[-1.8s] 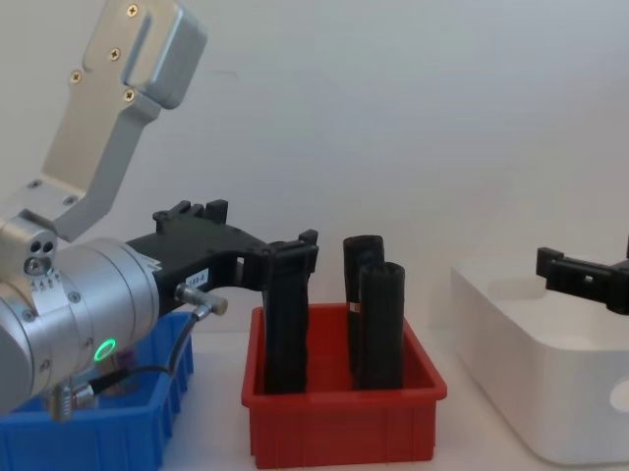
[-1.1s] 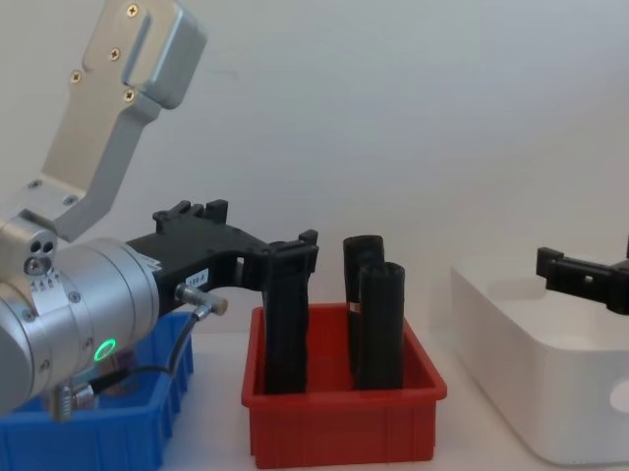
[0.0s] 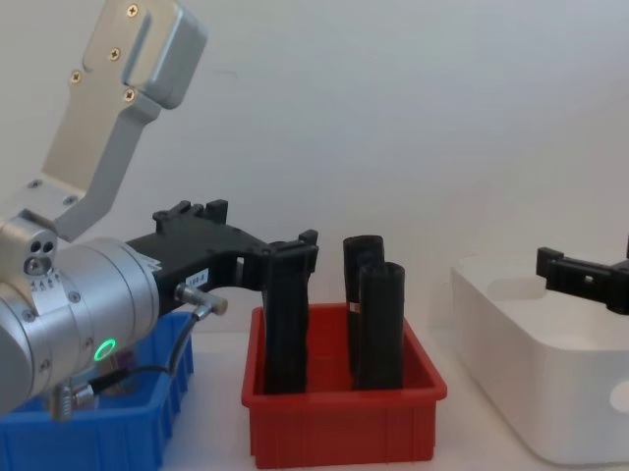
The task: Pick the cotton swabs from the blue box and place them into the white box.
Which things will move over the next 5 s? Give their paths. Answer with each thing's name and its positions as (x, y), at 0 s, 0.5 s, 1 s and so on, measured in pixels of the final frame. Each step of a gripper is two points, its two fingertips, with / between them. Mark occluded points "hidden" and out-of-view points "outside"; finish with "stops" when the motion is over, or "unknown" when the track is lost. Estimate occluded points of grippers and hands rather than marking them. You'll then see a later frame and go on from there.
cotton swab jar with light blue lid: (70, 398) (70, 398) (70, 398) (70, 398) (70, 398) (70, 398) (70, 398) (76, 397) (89, 370) (111, 321) (163, 256)
left gripper: (311, 249)/(219, 214) (287, 250)/(199, 218) (212, 276)/(126, 254) (145, 313)/(58, 297) (118, 341)/(31, 330) (112, 357)/(27, 348) (115, 366)/(31, 361) (107, 370)/(59, 366) (119, 336)/(68, 331) (143, 283)/(88, 276) (193, 211)/(142, 206)

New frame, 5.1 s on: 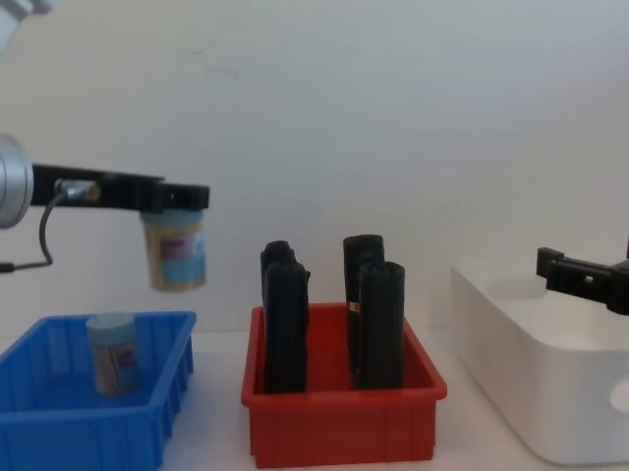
cotton swab jar with light blue lid: (174, 244) (238, 201) (255, 191) (271, 180) (279, 175) (279, 175) (279, 175) (277, 174) (271, 172) (315, 162) (370, 161)
left gripper: (203, 197)/(153, 192) (263, 149)/(218, 145) (281, 136)/(235, 135) (298, 123)/(251, 125) (305, 117)/(258, 120) (306, 117)/(258, 120) (306, 117)/(258, 120) (307, 116)/(256, 119) (311, 116)/(252, 119) (312, 115)/(248, 118) (313, 115)/(246, 118)
right gripper: (544, 263)/(627, 248) (544, 263)/(627, 248) (486, 259)/(570, 238) (429, 256)/(511, 228) (356, 240)/(436, 209) (290, 222)/(367, 190) (257, 216)/(333, 186) (237, 212)/(307, 184) (234, 207)/(287, 186) (277, 199)/(330, 180) (332, 198)/(384, 180)

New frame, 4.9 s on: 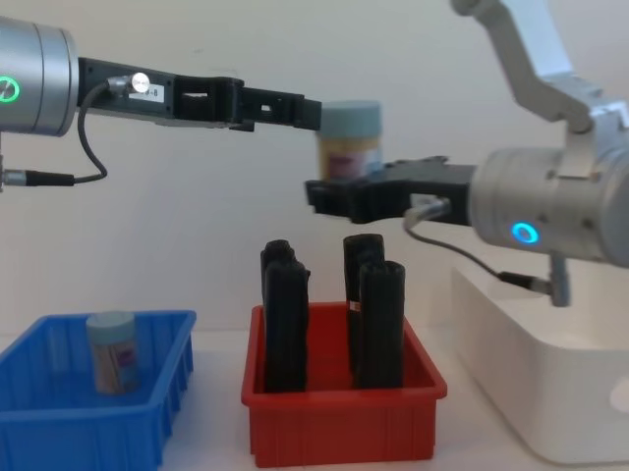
cotton swab jar with light blue lid: (350, 155) (452, 183) (554, 210) (558, 254) (590, 361) (600, 388) (601, 391) stops
left gripper: (313, 115)/(246, 118) (313, 115)/(246, 118) (313, 115)/(246, 118) (313, 115)/(246, 118) (313, 115)/(246, 118) (313, 115)/(246, 118) (313, 115)/(246, 118) (313, 123)/(245, 125) (313, 167)/(241, 159) (311, 213)/(230, 188) (311, 243)/(222, 208)
right gripper: (312, 193)/(364, 175) (413, 216)/(466, 200) (514, 238)/(568, 226) (522, 279)/(574, 268) (505, 304)/(567, 295) (509, 276)/(578, 267) (519, 236)/(592, 226) (528, 207)/(605, 196) (533, 222)/(612, 210) (540, 243)/(624, 230) (543, 260)/(627, 245)

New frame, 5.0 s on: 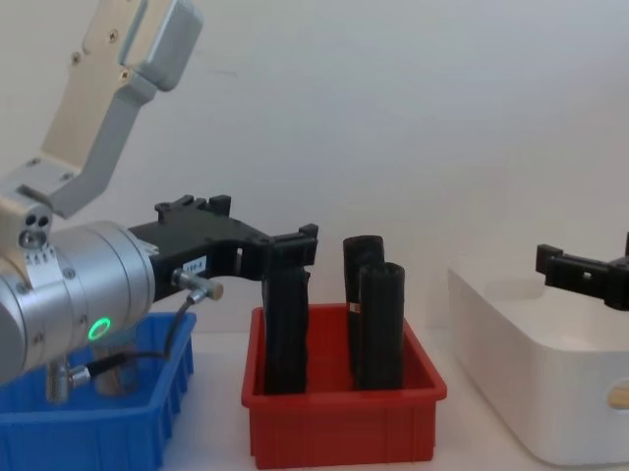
black garbage bag roll: (380, 336) (380, 336) (380, 336) (380, 336) (380, 336) (380, 336) (380, 336) (380, 335) (380, 335) (380, 334) (384, 301)
right gripper: (543, 260)/(627, 245) (544, 262)/(627, 247) (520, 271)/(603, 255) (497, 280)/(576, 262) (464, 288)/(539, 268) (397, 293)/(467, 271) (370, 296)/(433, 274) (365, 297)/(419, 277) (360, 299)/(405, 281) (356, 299)/(393, 283) (364, 257)/(403, 245)

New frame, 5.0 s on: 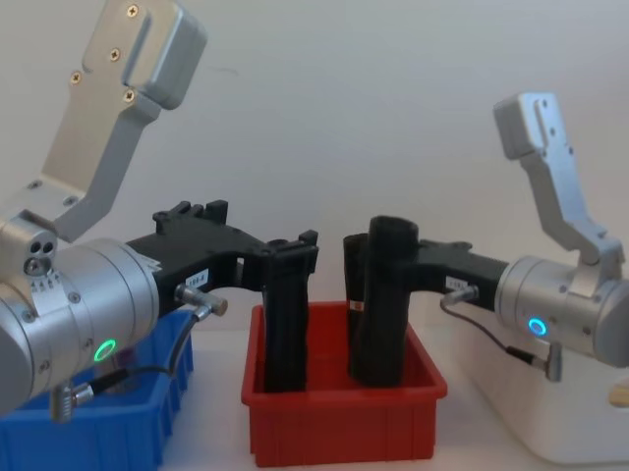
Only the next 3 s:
black garbage bag roll: (384, 301) (413, 244) (490, 211) (583, 209) (602, 245) (584, 298) (566, 351)
right gripper: (364, 257)/(403, 245) (397, 193)/(442, 184) (474, 158)/(524, 152) (564, 154)/(619, 150) (586, 188)/(627, 184) (575, 202)/(627, 196) (564, 216)/(627, 207)

